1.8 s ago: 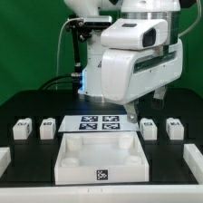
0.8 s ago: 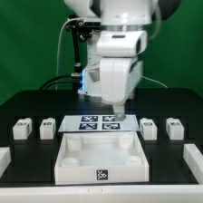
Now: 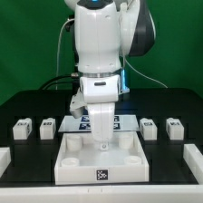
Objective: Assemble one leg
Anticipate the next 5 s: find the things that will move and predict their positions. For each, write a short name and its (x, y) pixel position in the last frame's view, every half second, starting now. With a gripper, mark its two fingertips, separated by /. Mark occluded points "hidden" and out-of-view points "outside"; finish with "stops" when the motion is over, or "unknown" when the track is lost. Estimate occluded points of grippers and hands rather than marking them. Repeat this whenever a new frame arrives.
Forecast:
white square tabletop: (102, 158) (101, 158) (100, 159) (112, 160) (138, 164) (151, 166) stops
gripper: (104, 148)/(103, 135) (103, 143)/(103, 140) (103, 142)/(103, 141) (108, 143)/(108, 142) (142, 151)/(142, 149) (147, 152)/(147, 151) (148, 157)/(145, 146) (148, 159)/(144, 145) (145, 139)/(144, 128) (162, 123)/(175, 114) (159, 122)/(185, 115)

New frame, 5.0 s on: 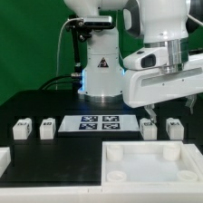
white table leg with tags: (175, 129) (175, 129) (175, 129) (175, 129) (175, 129) (177, 129) (179, 129) (176, 120) (172, 105) (170, 97) (177, 100)
gripper: (159, 122)/(185, 115) (150, 128)/(179, 123) (162, 121)/(190, 118) (162, 124)/(189, 121) (165, 126)/(192, 124) (166, 130)/(193, 127) (174, 129)/(186, 128) (173, 129)/(186, 128) (165, 107)/(179, 105) (160, 96)/(175, 93) (165, 97)/(181, 94)

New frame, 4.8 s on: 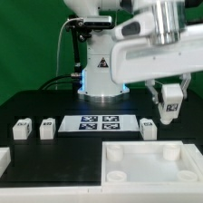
white table leg with tags: (170, 103) (187, 96) (187, 99) (197, 117) (192, 142) (190, 151) (189, 156) (186, 156) (185, 155) stops
gripper: (162, 105)/(177, 102) (180, 89)/(197, 86) (177, 94)/(195, 91) (188, 113)/outside (183, 135)/(201, 132) (180, 144)/(198, 141) (179, 150)/(197, 147) (178, 152)/(196, 149) (168, 154)/outside (167, 155)/outside (163, 145)/outside

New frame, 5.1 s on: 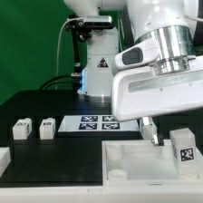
white table leg with tags: (185, 155) (185, 155) (186, 155) (188, 156) (189, 157) stops
gripper: (163, 145)/outside (165, 145)/outside (176, 144)/(201, 138) (178, 142)/(198, 141) (184, 141)/(198, 146) (188, 141)/(201, 149) (175, 144)/outside (170, 150)/outside (176, 153)/outside (179, 150)/(200, 151) (180, 149)/(191, 156)

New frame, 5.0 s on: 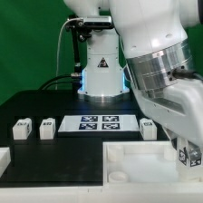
gripper: (180, 149)/(191, 156) (181, 148)/(197, 159) (175, 148)/outside (166, 158)/outside (177, 155)/(201, 153) (176, 153)/(192, 157) (179, 151)/(186, 157) (176, 146)/outside (173, 151)/outside (175, 153)/(201, 150) (177, 151)/(195, 154)

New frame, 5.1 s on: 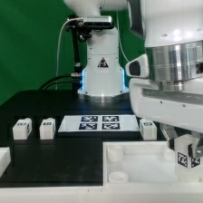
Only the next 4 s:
gripper: (178, 150)/(194, 154) (181, 148)/(187, 154) (176, 146)/outside (169, 150)/outside (174, 153)/outside (179, 151)/(198, 152) (182, 147)/(190, 154) (189, 147)/(188, 156) (190, 145)/(187, 159)

